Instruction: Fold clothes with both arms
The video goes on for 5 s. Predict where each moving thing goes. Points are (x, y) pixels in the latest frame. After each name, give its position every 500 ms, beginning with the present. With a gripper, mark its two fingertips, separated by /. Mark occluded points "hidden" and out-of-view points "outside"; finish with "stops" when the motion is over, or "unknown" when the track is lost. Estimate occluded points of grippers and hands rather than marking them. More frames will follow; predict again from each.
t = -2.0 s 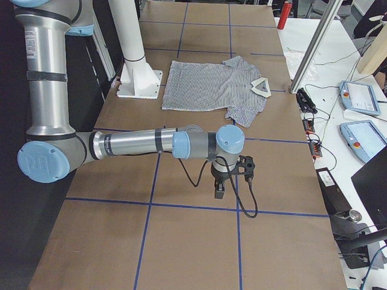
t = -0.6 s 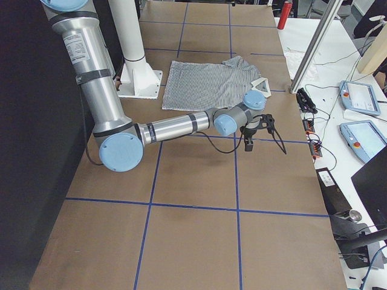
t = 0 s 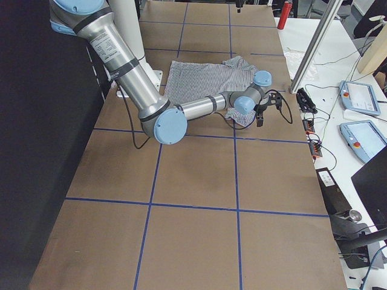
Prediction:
robot's right gripper: (257, 113)/(258, 126) (253, 113)/(254, 125) (249, 117)/(250, 129) (247, 121)/(248, 131) (246, 123)/(247, 129) (249, 119)/(249, 120) (245, 105)/(245, 105) (241, 92)/(241, 92) (247, 92)/(247, 92) (248, 91)/(249, 93) (246, 82)/(247, 91)

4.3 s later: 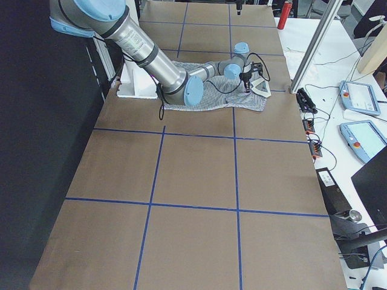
robot's left gripper: (240, 10)/(239, 15) (242, 11)/(240, 16) (245, 22)/(244, 28) (240, 40)/(242, 46) (239, 50)/(241, 56) (240, 53)/(242, 59) (239, 55)/(241, 60) (239, 57)/(240, 61) (239, 58)/(240, 59) (238, 58)/(238, 58) (239, 75)/(239, 75)
robot's right gripper: (248, 92)/(248, 92) (247, 85)/(248, 92) (241, 82)/(243, 92) (237, 91)/(240, 101) (237, 94)/(240, 105) stops

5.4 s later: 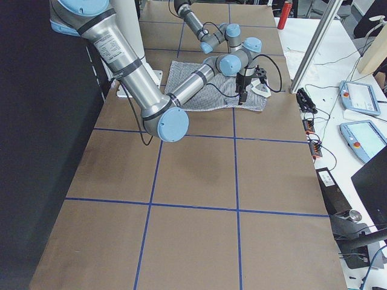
robot's left gripper: (240, 77)/(240, 77) (240, 76)/(243, 79) (237, 70)/(240, 75) (225, 53)/(225, 59) (218, 41)/(216, 47) (217, 40)/(215, 46) (217, 40)/(215, 45) (216, 40)/(214, 45) (215, 40)/(214, 46) (199, 48)/(200, 54) (178, 56)/(181, 63)
robot's right gripper: (237, 93)/(240, 105) (237, 94)/(240, 106) (237, 96)/(238, 108) (213, 98)/(211, 109) (181, 98)/(178, 109) (169, 100)/(164, 110) (167, 104)/(163, 114) (165, 106)/(163, 112) (163, 108)/(163, 108) (165, 103)/(164, 104) (167, 100)/(167, 101)

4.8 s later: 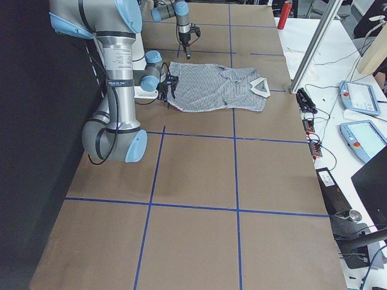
robot's left gripper: (185, 53)/(188, 60) (172, 57)/(175, 64) (169, 59)/(172, 66) (169, 60)/(172, 67) (170, 63)/(171, 66) (170, 64)/(170, 64) (168, 58)/(169, 59) (160, 48)/(160, 48) (157, 48)/(157, 48) (180, 46)/(180, 46) (207, 49)/(207, 49)
robot's right gripper: (166, 101)/(166, 102) (168, 100)/(168, 100) (168, 100)/(168, 100) (168, 100)/(168, 100) (168, 100)/(168, 100) (168, 100)/(168, 100) (163, 95)/(163, 95) (154, 92)/(154, 93) (157, 91)/(157, 91) (180, 92)/(180, 93) (216, 93)/(216, 94)

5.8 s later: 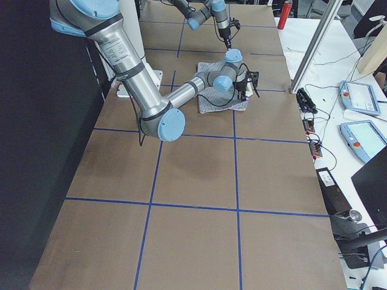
striped polo shirt: (223, 88) (223, 88) (223, 88) (223, 89) (223, 89) (223, 89) (221, 90) (216, 93) (209, 97) (195, 102) (194, 102)
robot's left gripper: (230, 53)/(230, 53) (232, 56)/(232, 56) (232, 56)/(233, 58) (231, 51)/(234, 57) (231, 50)/(234, 55) (230, 50)/(234, 55) (230, 50)/(234, 55) (230, 49)/(234, 54) (230, 49)/(234, 53) (229, 49)/(232, 53) (215, 54)/(219, 59)
robot's right gripper: (244, 100)/(244, 100) (245, 99)/(245, 99) (244, 98)/(243, 102) (233, 96)/(230, 107) (213, 100)/(209, 112) (207, 103)/(204, 115) (204, 108)/(202, 114) (201, 110)/(200, 111) (181, 113)/(181, 114) (159, 110)/(157, 114) (172, 100)/(167, 112)

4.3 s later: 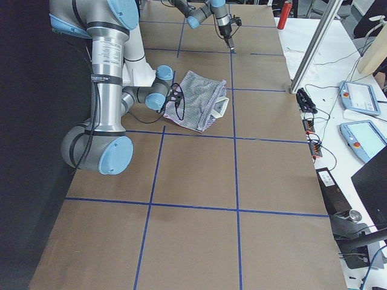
striped polo shirt: (195, 101) (195, 102) (194, 102) (194, 102) (194, 102) (194, 102) (201, 98) (212, 92) (217, 90) (220, 89) (222, 89)
robot's left gripper: (229, 49)/(233, 53) (222, 51)/(225, 56) (197, 63)/(203, 69) (187, 70)/(193, 76) (188, 73)/(193, 76) (192, 73)/(192, 73) (206, 67)/(206, 67) (230, 66)/(230, 66) (249, 71)/(249, 71) (253, 68)/(255, 72) (249, 60)/(252, 67)
robot's right gripper: (162, 112)/(161, 113) (165, 104)/(162, 114) (185, 93)/(180, 107) (190, 88)/(185, 102) (190, 87)/(186, 100) (190, 87)/(186, 100) (191, 87)/(187, 101) (192, 88)/(188, 101) (193, 88)/(188, 101) (194, 88)/(190, 101) (200, 88)/(197, 99)

